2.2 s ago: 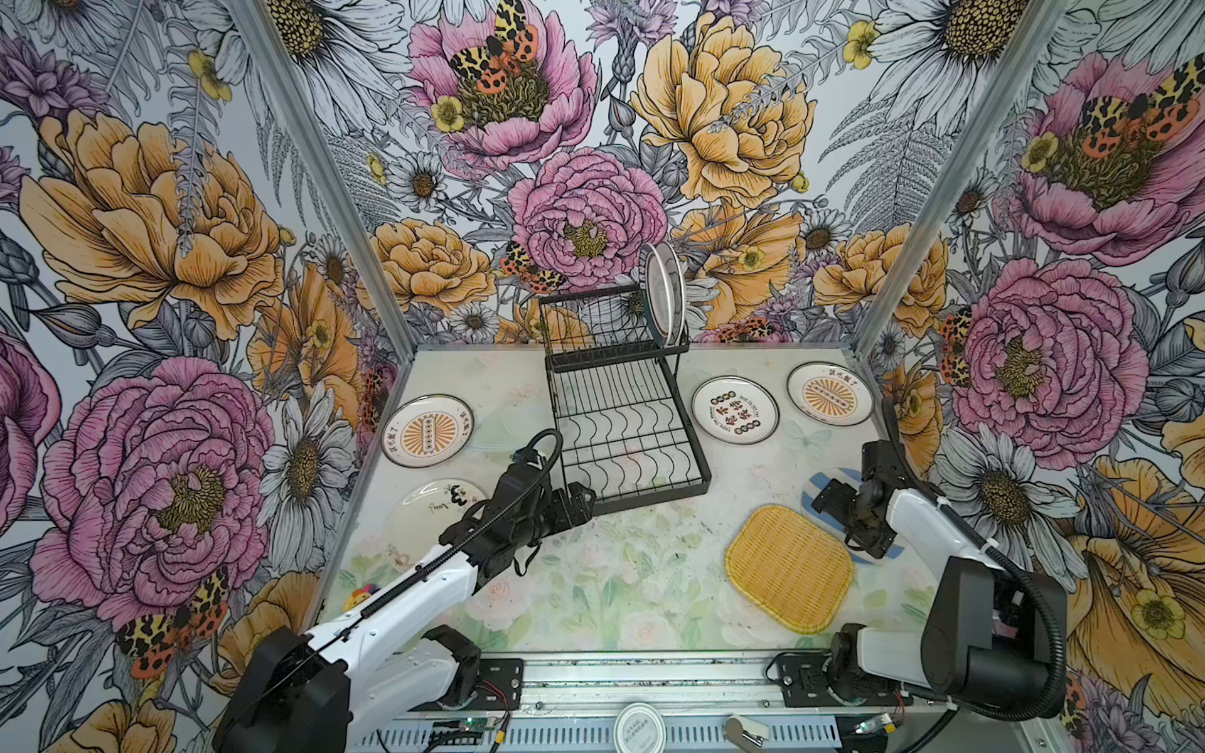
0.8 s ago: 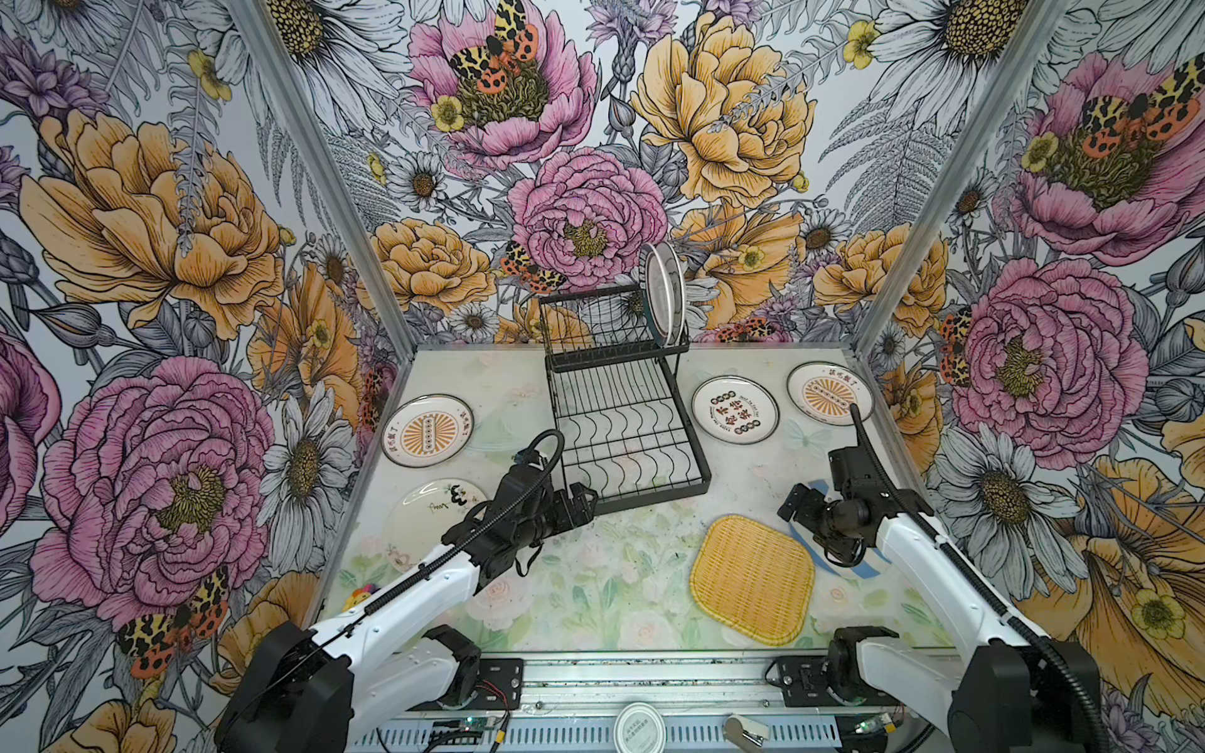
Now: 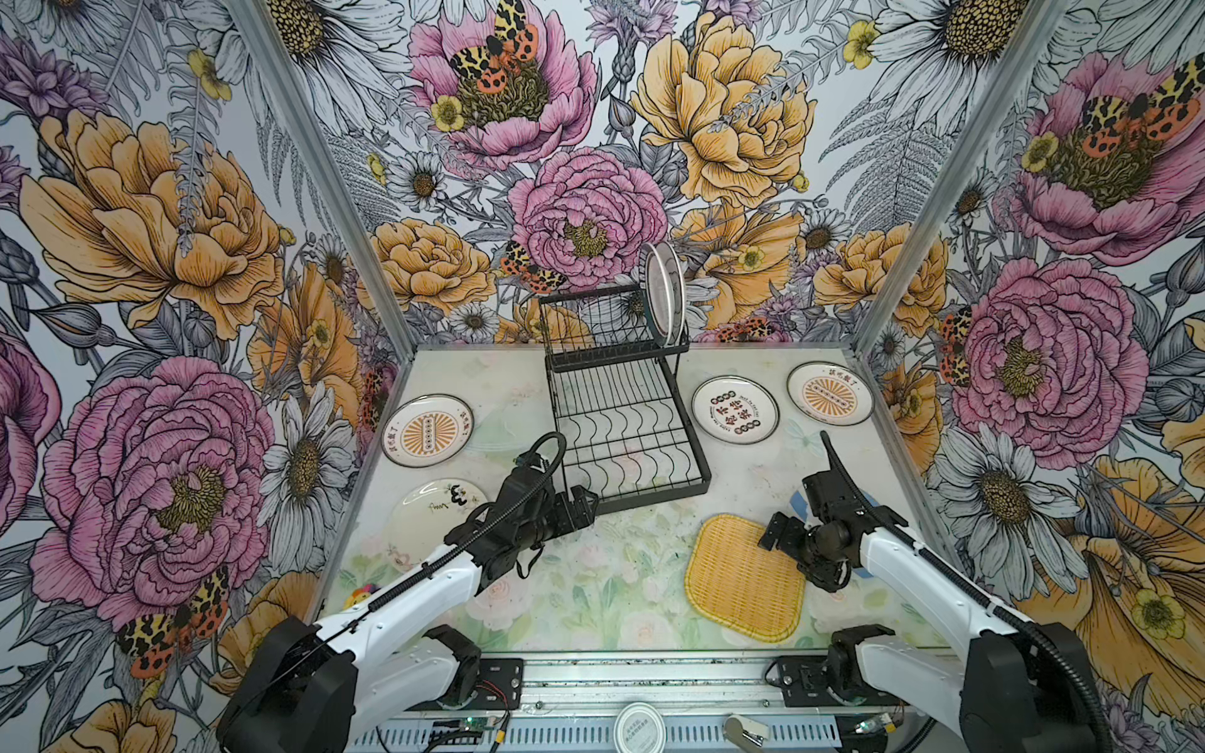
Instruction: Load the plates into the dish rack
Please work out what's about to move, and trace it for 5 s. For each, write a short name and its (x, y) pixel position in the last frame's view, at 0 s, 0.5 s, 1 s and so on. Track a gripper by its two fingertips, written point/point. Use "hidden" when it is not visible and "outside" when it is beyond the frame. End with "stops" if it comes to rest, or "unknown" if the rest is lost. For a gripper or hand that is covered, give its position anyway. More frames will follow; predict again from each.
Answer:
yellow woven square plate: (746, 576) (715, 579) (685, 581) (656, 585) (651, 585) (657, 584) (660, 581) (660, 578) (661, 574) (683, 529) (694, 430)
left gripper: (597, 516)/(587, 491) (600, 527)/(591, 502) (604, 539)/(594, 513) (606, 552)/(597, 525) (611, 573)/(603, 549) (623, 578)/(615, 556) (628, 576)/(621, 557) (632, 574)/(625, 556) (636, 572)/(629, 555) (608, 552)/(599, 527) (600, 539)/(592, 515)
right gripper: (759, 544)/(776, 514) (728, 555)/(743, 523) (697, 566)/(710, 531) (667, 573)/(679, 537) (679, 574)/(691, 541) (680, 577)/(695, 547) (678, 575)/(692, 549) (676, 571)/(688, 551) (674, 567)/(683, 553) (700, 527)/(710, 516) (710, 455)/(716, 436)

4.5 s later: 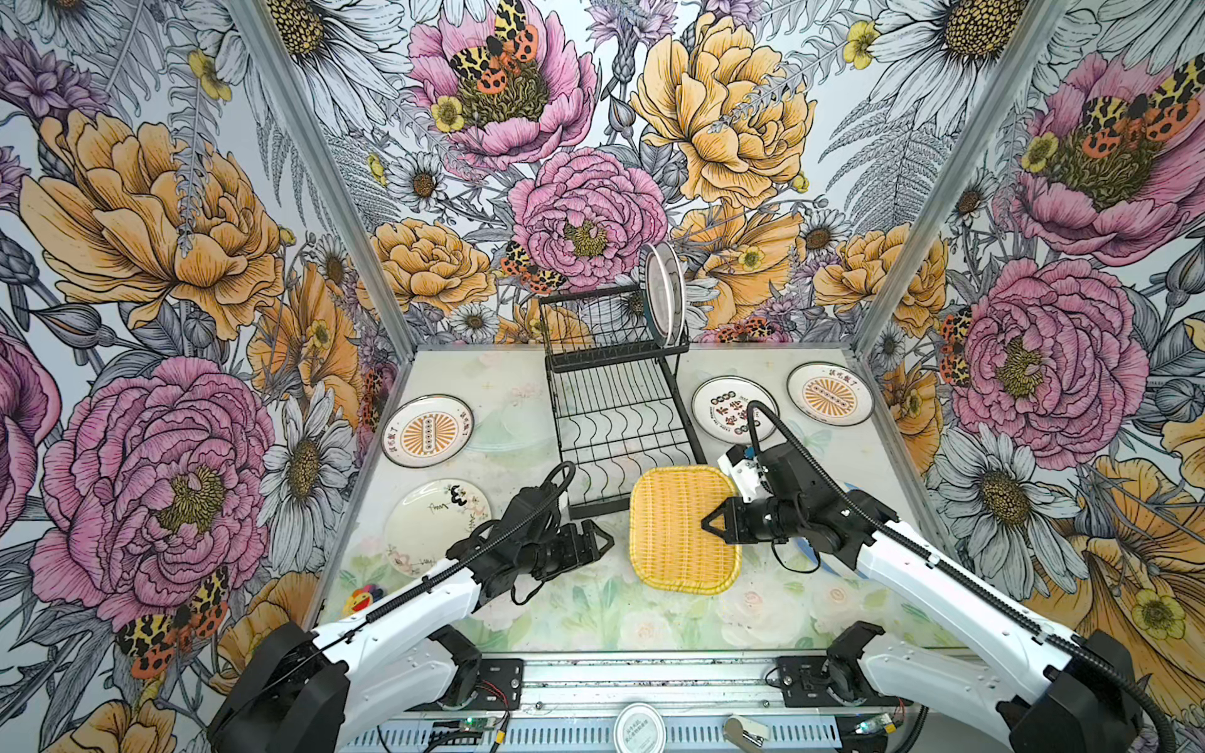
yellow woven square plate: (683, 529) (694, 430) (687, 338) (659, 285) (650, 267) (642, 252) (636, 259) (636, 263) (637, 271) (638, 279) (641, 285)
left gripper: (608, 552)/(599, 527) (600, 539)/(592, 515) (594, 529)/(586, 505) (592, 525)/(583, 502) (589, 523)/(580, 500) (587, 521)/(578, 499) (585, 525)/(575, 502) stops
right gripper: (700, 527)/(710, 516) (710, 455)/(716, 436) (699, 386)/(704, 365) (666, 341)/(672, 326) (656, 319)/(664, 309) (648, 301)/(657, 296) (638, 307)/(647, 302) (636, 310)/(646, 304) (637, 315)/(647, 310) (638, 321)/(647, 315) (640, 325)/(651, 319)

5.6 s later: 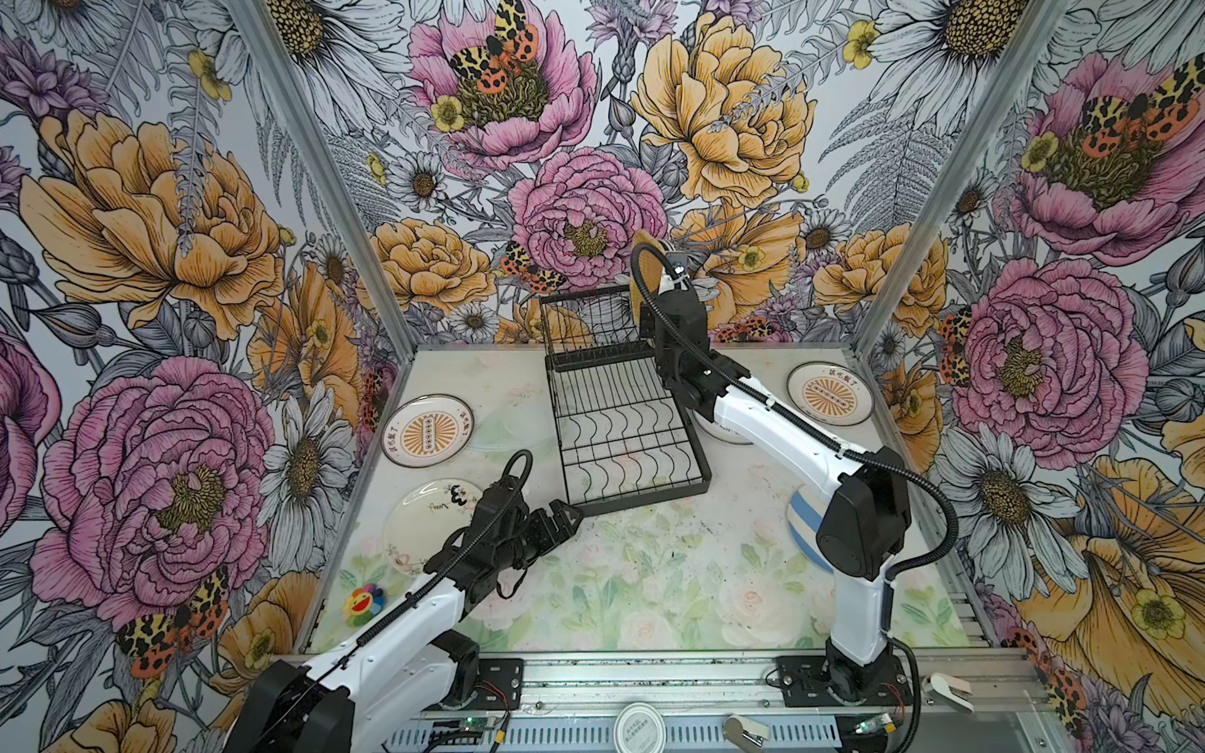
blue and white striped plate: (842, 527) (842, 527) (842, 527) (842, 527) (842, 527) (842, 527) (842, 527) (791, 532) (750, 538) (735, 540) (721, 555)
left gripper: (578, 525)/(569, 503) (578, 525)/(569, 503) (587, 526)/(578, 503) (594, 530)/(586, 507) (599, 529)/(591, 506) stops
right gripper: (644, 329)/(663, 322) (664, 340)/(682, 331) (700, 376)/(710, 351) (766, 428)/(779, 404) (823, 452)/(838, 427) (864, 471)/(885, 448) (853, 476)/(874, 454) (805, 487)/(824, 463) (767, 492)/(784, 467) (741, 489)/(755, 462) (723, 501)/(737, 473)

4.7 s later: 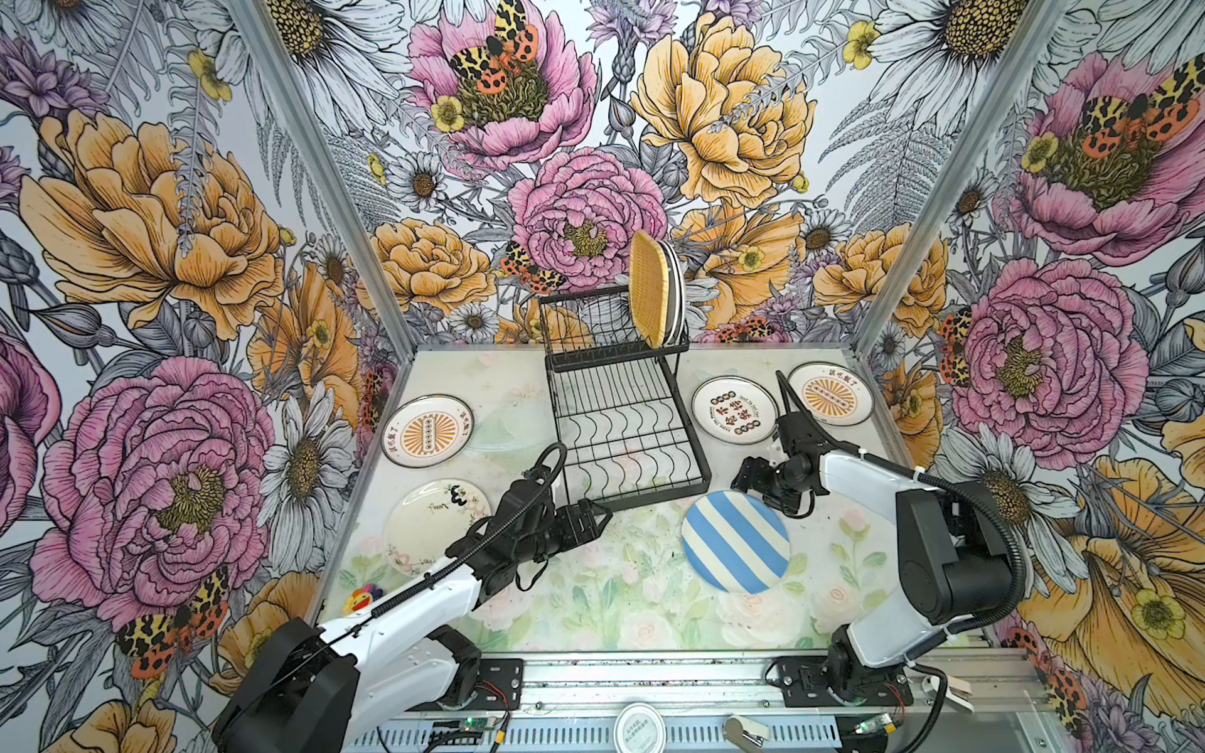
blue and white striped plate: (734, 540) (712, 565) (710, 565) (673, 564) (651, 563) (653, 562) (658, 561) (665, 561) (661, 557) (670, 547) (689, 476)
left gripper: (606, 527)/(599, 503) (608, 529)/(601, 505) (618, 544)/(610, 520) (615, 553)/(608, 528) (613, 562)/(606, 537) (611, 566)/(605, 546) (615, 563)/(609, 546) (619, 563)/(614, 546) (621, 561)/(616, 546) (619, 552)/(611, 531) (603, 544)/(592, 518)
right gripper: (732, 486)/(746, 459) (717, 512)/(730, 482) (727, 544)/(742, 512) (700, 545)/(714, 512) (687, 546)/(701, 513) (693, 547)/(708, 517) (684, 551)/(699, 524) (676, 557)/(691, 535) (682, 550)/(691, 537) (689, 541)/(699, 529) (708, 477)/(716, 467)

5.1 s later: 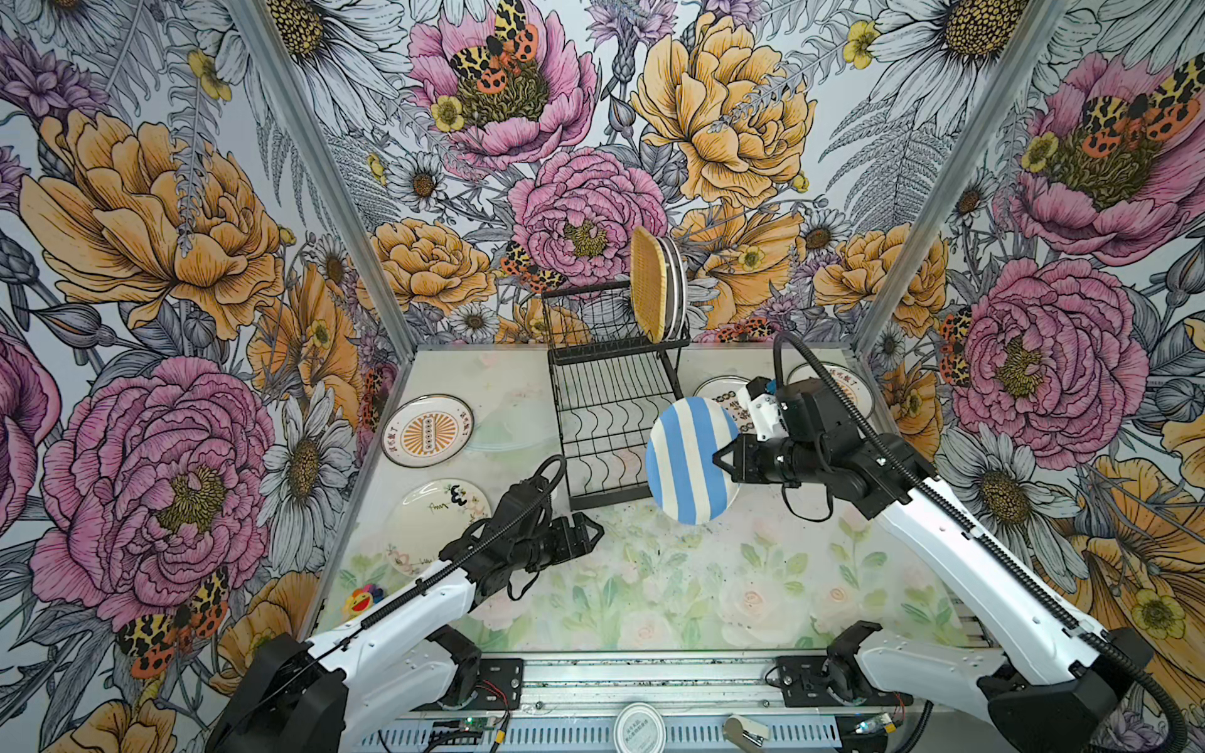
blue and white striped plate: (693, 459) (666, 363) (639, 293) (633, 274) (638, 271) (638, 276) (636, 283) (635, 289) stops
left gripper: (599, 542)/(587, 516) (599, 541)/(587, 516) (598, 539)/(587, 515) (596, 537)/(585, 514) (595, 538)/(583, 514) (595, 539)/(582, 514) (594, 540)/(582, 515) (593, 540)/(581, 516) (591, 539)/(579, 515) (589, 538)/(576, 514) (577, 532)/(564, 507)
right gripper: (712, 461)/(719, 452) (679, 388)/(684, 372) (645, 334)/(651, 320) (633, 316)/(642, 310) (634, 312)/(644, 306) (632, 315)/(641, 309) (630, 320)/(640, 314) (629, 324)/(639, 318) (628, 324)/(642, 318) (629, 328)/(647, 321) (644, 355)/(656, 336)

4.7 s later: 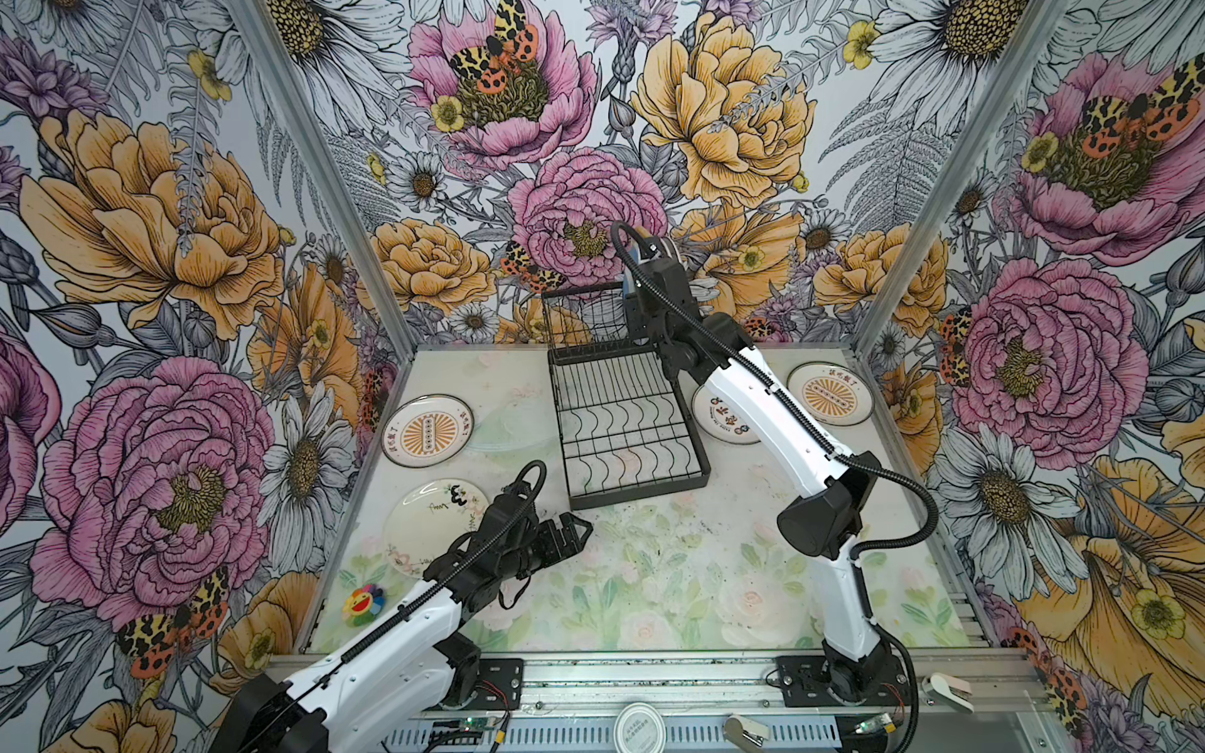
cream floral plate: (439, 527) (439, 527) (439, 527) (439, 527) (439, 527) (439, 527) (439, 527) (454, 536) (495, 553) (506, 560) (510, 563)
left gripper: (587, 538)/(574, 514) (570, 527)/(557, 503) (527, 497)/(510, 471) (473, 467)/(454, 444) (424, 456)/(405, 437) (422, 464)/(404, 446) (420, 473)/(403, 456) (432, 485)/(414, 465) (473, 499)/(452, 476) (483, 500)/(463, 478) (489, 506)/(469, 486)
right gripper: (631, 331)/(650, 324) (653, 371)/(661, 344) (685, 439)/(687, 410) (699, 471)/(700, 442) (702, 473)/(704, 444) (704, 472)/(706, 443) (706, 471)/(708, 443) (706, 471)/(708, 442) (708, 471)/(710, 442) (711, 475)/(713, 446) (714, 480)/(716, 450)

